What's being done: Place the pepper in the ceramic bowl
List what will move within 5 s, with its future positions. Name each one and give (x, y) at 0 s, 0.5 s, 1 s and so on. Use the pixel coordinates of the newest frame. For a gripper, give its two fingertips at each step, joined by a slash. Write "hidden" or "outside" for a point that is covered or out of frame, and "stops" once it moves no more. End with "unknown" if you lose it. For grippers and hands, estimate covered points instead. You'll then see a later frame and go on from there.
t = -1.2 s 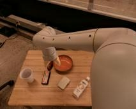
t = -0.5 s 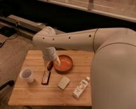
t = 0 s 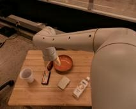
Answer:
robot's right gripper: (46, 67)/(60, 65) (46, 67)/(60, 65) (46, 67)/(60, 65) (45, 68)/(58, 66) (41, 70)/(53, 68) (41, 71)/(53, 68) (40, 72)/(51, 69) (42, 70)/(53, 68) (44, 68)/(54, 66) (45, 67)/(55, 66) (48, 67)/(52, 66)

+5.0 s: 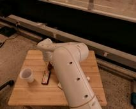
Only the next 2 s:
dark red pepper: (50, 66) (49, 63) (55, 62) (60, 61) (64, 60)
robot's right gripper: (48, 67)/(52, 66) (49, 65)/(50, 64) (54, 61)/(55, 60) (60, 61)/(64, 61) (59, 61)/(71, 61)

